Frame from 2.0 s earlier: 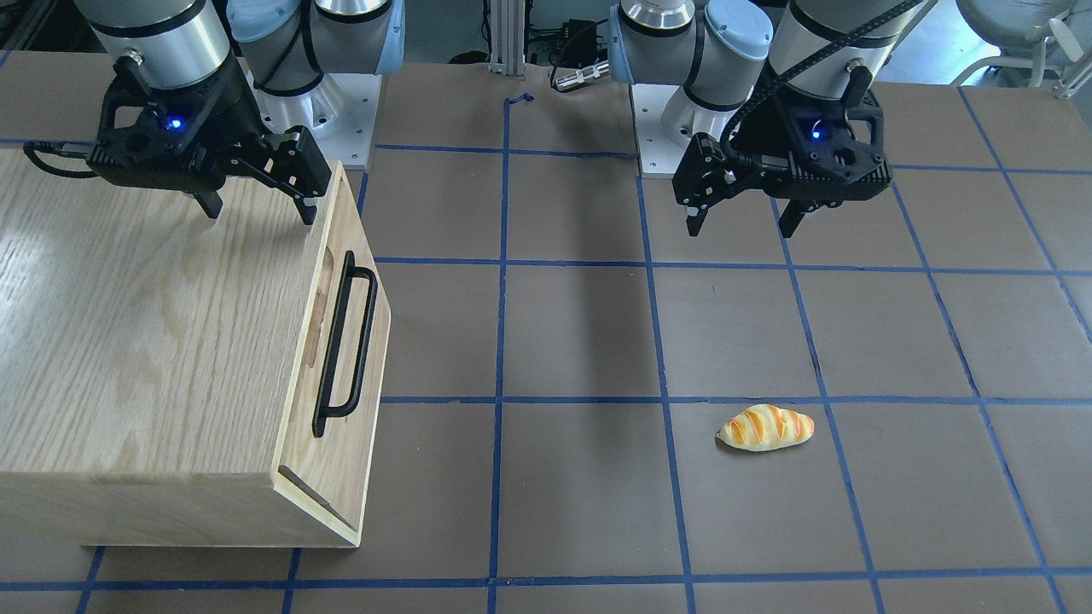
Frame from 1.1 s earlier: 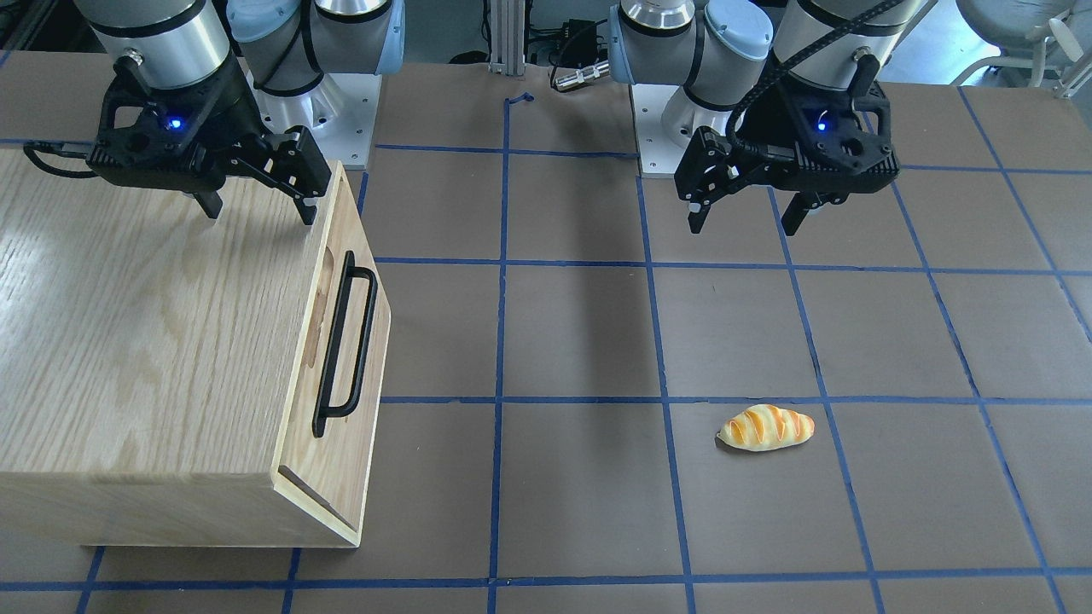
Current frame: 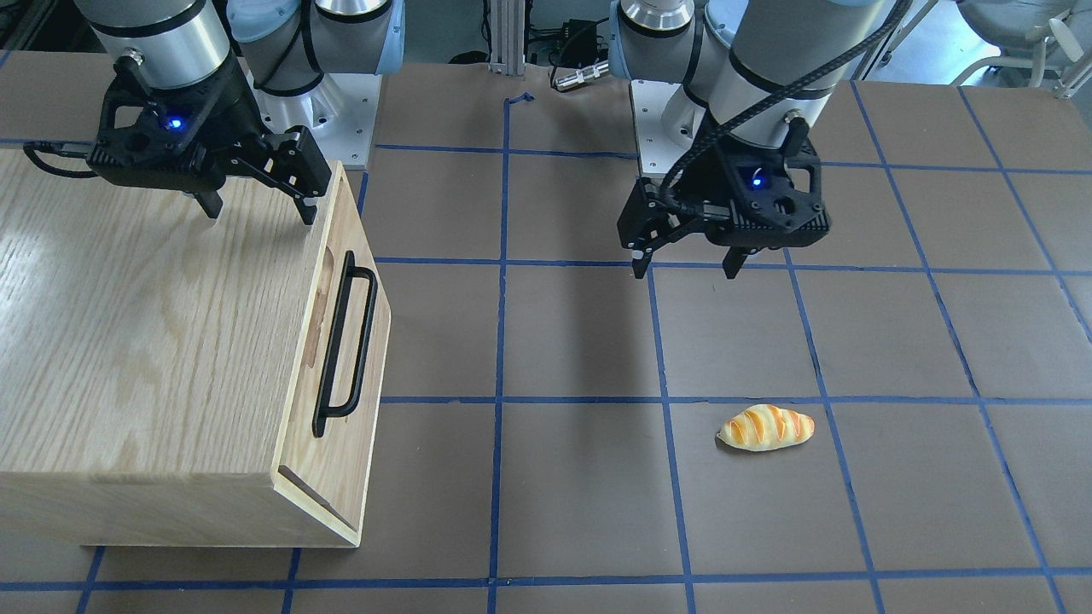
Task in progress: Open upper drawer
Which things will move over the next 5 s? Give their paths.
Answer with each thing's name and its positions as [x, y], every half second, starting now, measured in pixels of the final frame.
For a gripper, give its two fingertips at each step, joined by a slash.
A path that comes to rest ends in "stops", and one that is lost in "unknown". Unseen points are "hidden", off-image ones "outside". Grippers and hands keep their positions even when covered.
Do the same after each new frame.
robot's left gripper: [724, 272]/[642, 272] [645, 287]/[564, 289] [575, 305]/[495, 304] [528, 305]/[449, 304] [500, 321]/[421, 319] [481, 323]/[402, 320] [473, 324]/[395, 321] [464, 323]/[385, 319] [456, 323]/[377, 321] [452, 327]/[375, 329] [444, 331]/[366, 334]

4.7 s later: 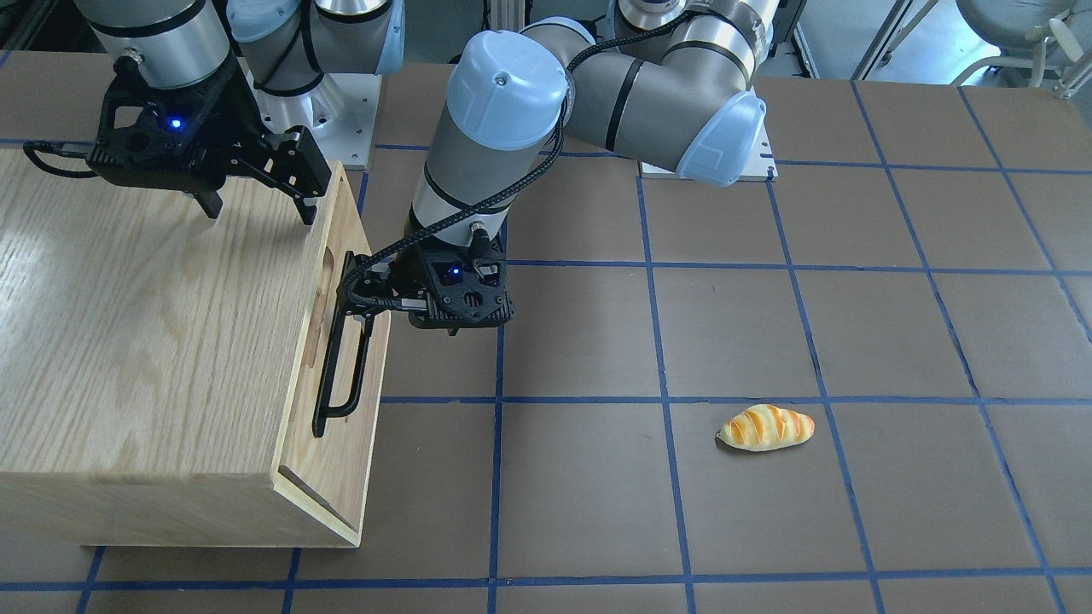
wooden upper drawer with black handle: [331, 338] [331, 338] [331, 338] [332, 338] [334, 339] [337, 339] [341, 340] [345, 341] [351, 342] [359, 343] [366, 344]
robot's left gripper: [448, 330]/[370, 333] [441, 329]/[362, 333] [439, 334]/[360, 338] [440, 340]/[361, 343] [445, 344]/[366, 346] [456, 350]/[375, 350] [463, 352]/[382, 351] [474, 355]/[394, 352] [487, 355]/[406, 351] [503, 361]/[422, 357] [524, 366]/[443, 362]

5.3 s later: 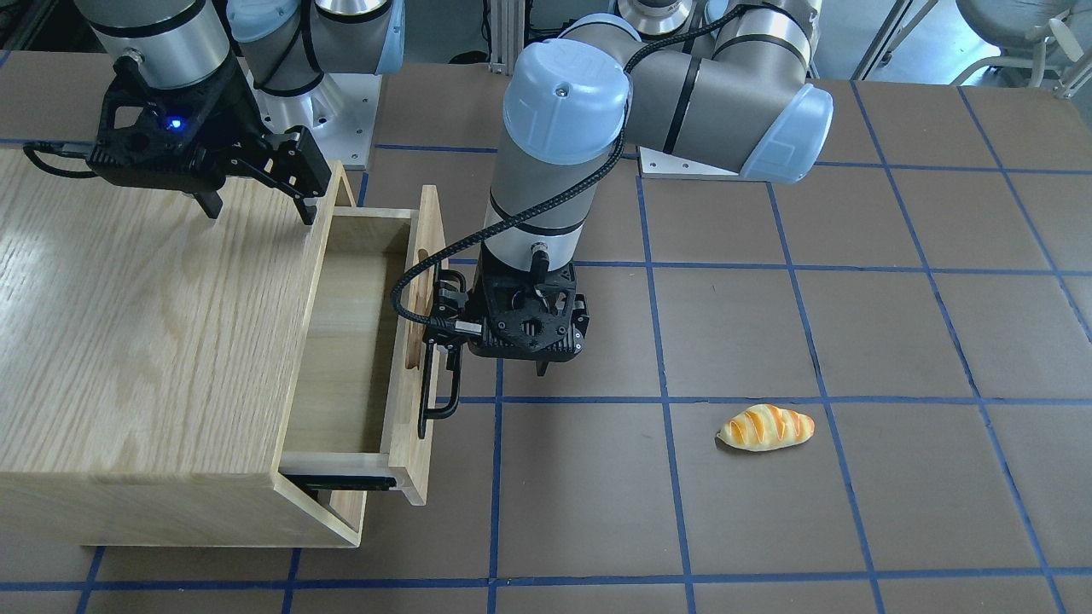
wooden upper drawer with black handle: [370, 345] [380, 346] [384, 346] [385, 346] [385, 346] [386, 346] [386, 346] [390, 346] [394, 346] [400, 346] [405, 346]
robot's left gripper: [537, 369]/[455, 365] [559, 375]/[477, 371] [581, 376]/[499, 371] [594, 376]/[510, 371] [580, 365]/[498, 361] [568, 366]/[487, 362] [569, 370]/[489, 365] [576, 372]/[496, 367] [591, 376]/[509, 370] [600, 378]/[518, 371] [616, 383]/[533, 375]

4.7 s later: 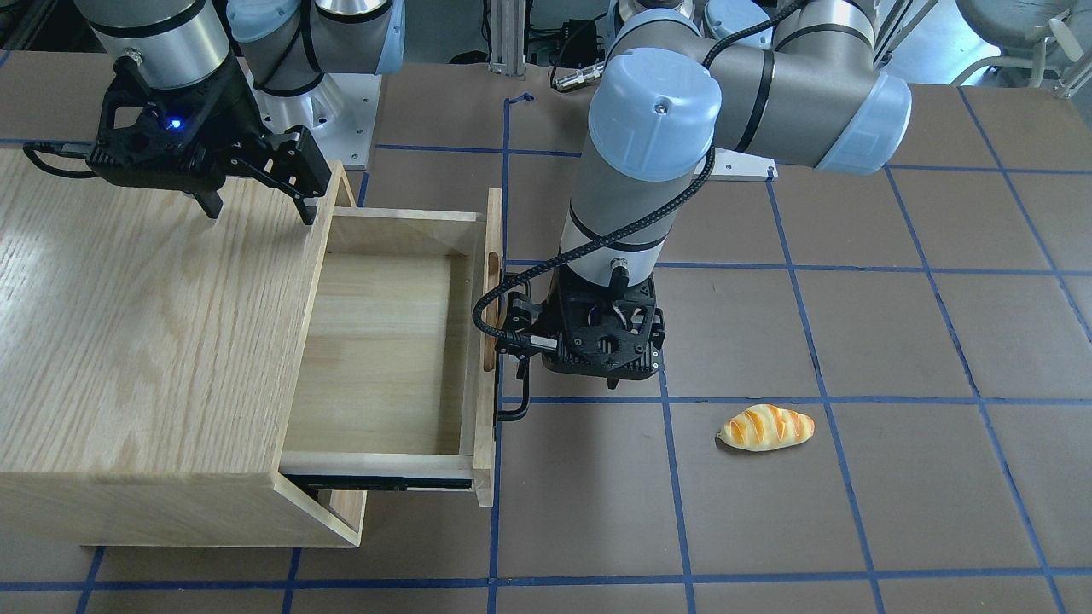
robot's left gripper: [608, 380]/[526, 373] [619, 384]/[536, 376] [635, 387]/[552, 380] [641, 362]/[557, 356] [667, 311]/[580, 309] [719, 271]/[633, 274] [792, 257]/[706, 261] [802, 232]/[716, 232] [799, 228]/[714, 229] stops

